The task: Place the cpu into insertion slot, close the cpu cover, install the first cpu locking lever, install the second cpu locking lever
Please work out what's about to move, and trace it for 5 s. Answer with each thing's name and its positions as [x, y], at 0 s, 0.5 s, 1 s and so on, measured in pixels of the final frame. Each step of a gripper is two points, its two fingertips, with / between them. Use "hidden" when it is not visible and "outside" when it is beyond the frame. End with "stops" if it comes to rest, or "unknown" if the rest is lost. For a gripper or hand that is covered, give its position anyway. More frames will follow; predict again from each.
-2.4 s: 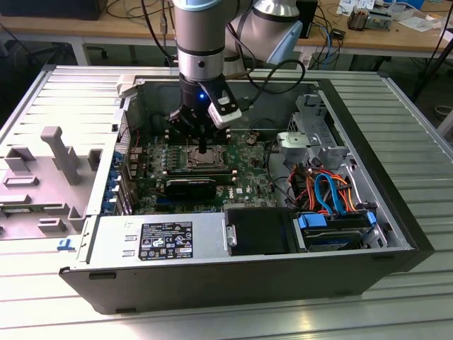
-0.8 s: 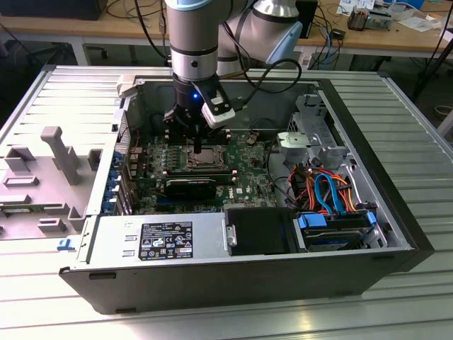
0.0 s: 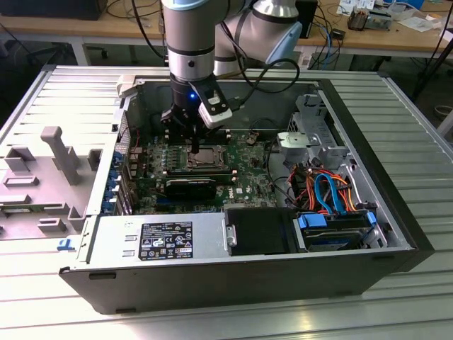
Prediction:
gripper: [196, 150]/[196, 150] [194, 150]/[194, 150] [193, 150]/[193, 150] [192, 150]/[191, 150] [190, 150]/[190, 150] [189, 150]/[188, 150] [187, 150]/[187, 150] [186, 150]/[186, 150] stops

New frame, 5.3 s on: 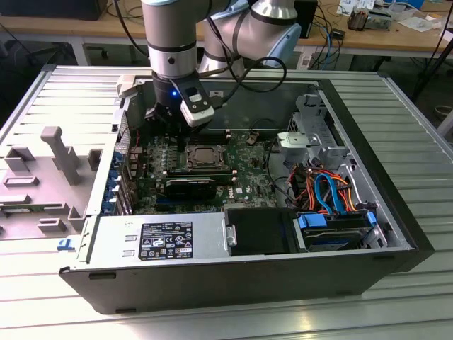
gripper: [183, 149]/[182, 149] [182, 148]/[182, 148] [182, 148]/[182, 148] [181, 147]/[181, 147] [181, 147]/[181, 147] [181, 145]/[180, 145] [180, 143]/[180, 143] [180, 141]/[180, 141] [180, 139]/[179, 139] [179, 136]/[179, 136] [179, 133]/[178, 133]

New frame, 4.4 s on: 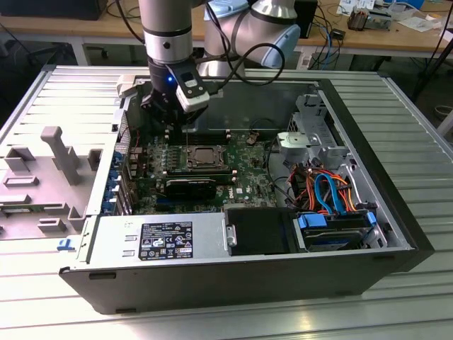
metal cpu locking lever: [187, 137] [187, 137] [187, 137] [187, 137] [187, 137] [187, 137] [188, 137] [195, 138] [200, 139] stops
gripper: [179, 137]/[179, 137] [179, 134]/[178, 134] [179, 131]/[178, 131] [182, 127]/[182, 127] [182, 127]/[182, 127] [183, 127]/[182, 127] [185, 127]/[185, 127] [189, 127]/[188, 127] stops

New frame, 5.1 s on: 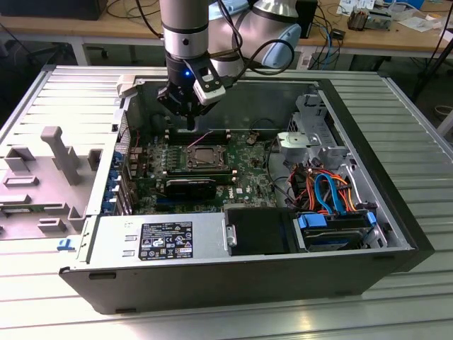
gripper: [192, 127]/[192, 127] [192, 128]/[192, 128] [192, 129]/[192, 129] [192, 131]/[192, 131] [192, 133]/[192, 133] [192, 135]/[192, 135] [193, 137]/[192, 137] [194, 139]/[193, 139] [194, 140]/[194, 140] stops

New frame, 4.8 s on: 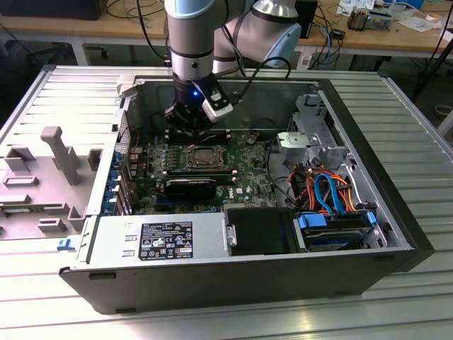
gripper: [196, 142]/[196, 142] [198, 143]/[198, 143] [200, 143]/[199, 143] [202, 143]/[202, 143] [204, 143]/[204, 143] [206, 143]/[205, 143] [207, 143]/[207, 143] [210, 143]/[210, 143] [212, 144]/[212, 144] stops

